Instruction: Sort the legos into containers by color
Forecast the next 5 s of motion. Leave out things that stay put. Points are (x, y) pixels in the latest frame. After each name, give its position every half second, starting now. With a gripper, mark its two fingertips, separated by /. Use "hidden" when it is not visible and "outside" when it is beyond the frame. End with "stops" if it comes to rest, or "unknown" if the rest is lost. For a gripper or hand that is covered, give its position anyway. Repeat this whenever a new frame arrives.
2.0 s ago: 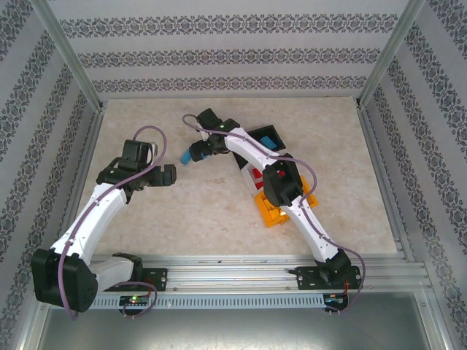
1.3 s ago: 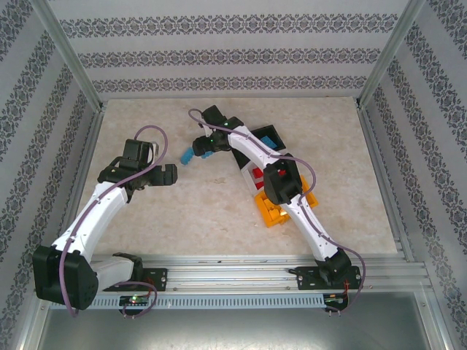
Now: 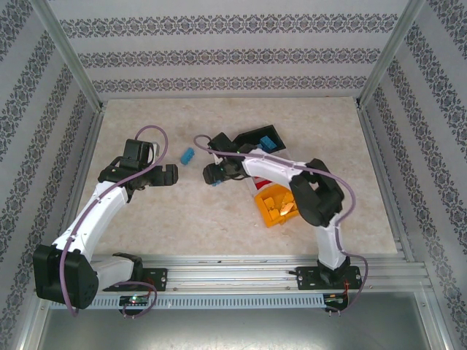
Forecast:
blue lego brick: (217, 180) hidden hidden hidden (258, 148) (252, 154) stops
robot's left gripper: (146, 174)/(172, 173) (147, 174)/(173, 174) (148, 175)/(174, 174) (148, 175)/(174, 175) (151, 176)/(177, 176) (152, 177)/(177, 177) (152, 177)/(178, 177) (154, 176)/(179, 177) (162, 167)/(186, 168) (171, 164)/(189, 166) (178, 161)/(189, 162)
robot's right gripper: (210, 177)/(223, 174) (238, 186)/(253, 182) (273, 161)/(289, 161) (260, 138)/(276, 139) (252, 138)/(267, 138) (249, 140)/(268, 140) (250, 143)/(270, 143) (241, 182)/(261, 179) (247, 196)/(268, 193) (252, 198)/(273, 196) (255, 199)/(276, 197)

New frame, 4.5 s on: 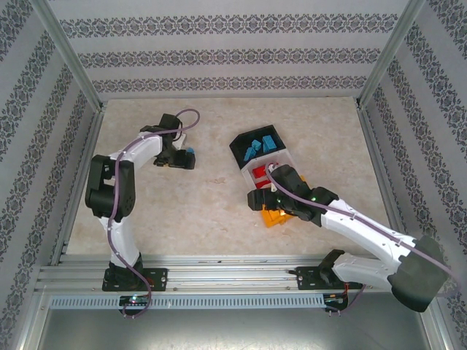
blue lego brick: (188, 155) (188, 156) (189, 156) (195, 152) (217, 145) (241, 143) (247, 143) (254, 142) (258, 143) hidden (247, 148)
robot's left gripper: (171, 165)/(189, 167) (178, 161)/(189, 163) (184, 162)/(187, 162) (189, 162)/(193, 161) (213, 158)/(215, 157) (240, 157)/(243, 157) (254, 148)/(257, 148) (256, 148)/(258, 147) (254, 151)/(258, 150) (250, 152)/(261, 150) (231, 156)/(252, 154)
robot's right gripper: (251, 198)/(272, 196) (255, 199)/(276, 197) (255, 199)/(277, 197) (254, 200)/(276, 198) (252, 201)/(274, 199) (259, 200)/(281, 199) (271, 199)/(294, 201) (276, 201)/(299, 204) (277, 203)/(300, 206) (277, 204)/(300, 206) (276, 197)/(300, 200)

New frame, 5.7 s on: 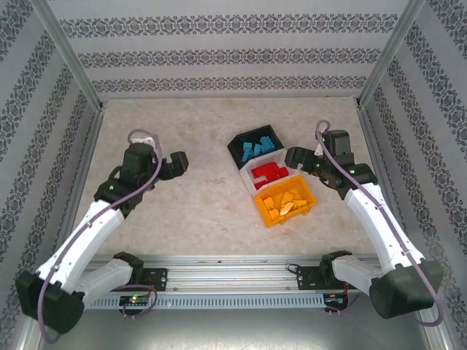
robot's left gripper: (157, 162)/(182, 157) (147, 170)/(174, 167) (149, 167)/(175, 165) (150, 171)/(175, 168) (144, 171)/(171, 168) (123, 168)/(152, 164) (127, 169)/(154, 166) (137, 167)/(163, 166) stops
robot's right gripper: (290, 156)/(315, 163) (294, 149)/(320, 147) (296, 155)/(320, 154) (301, 154)/(326, 154) (303, 155)/(329, 156) stops

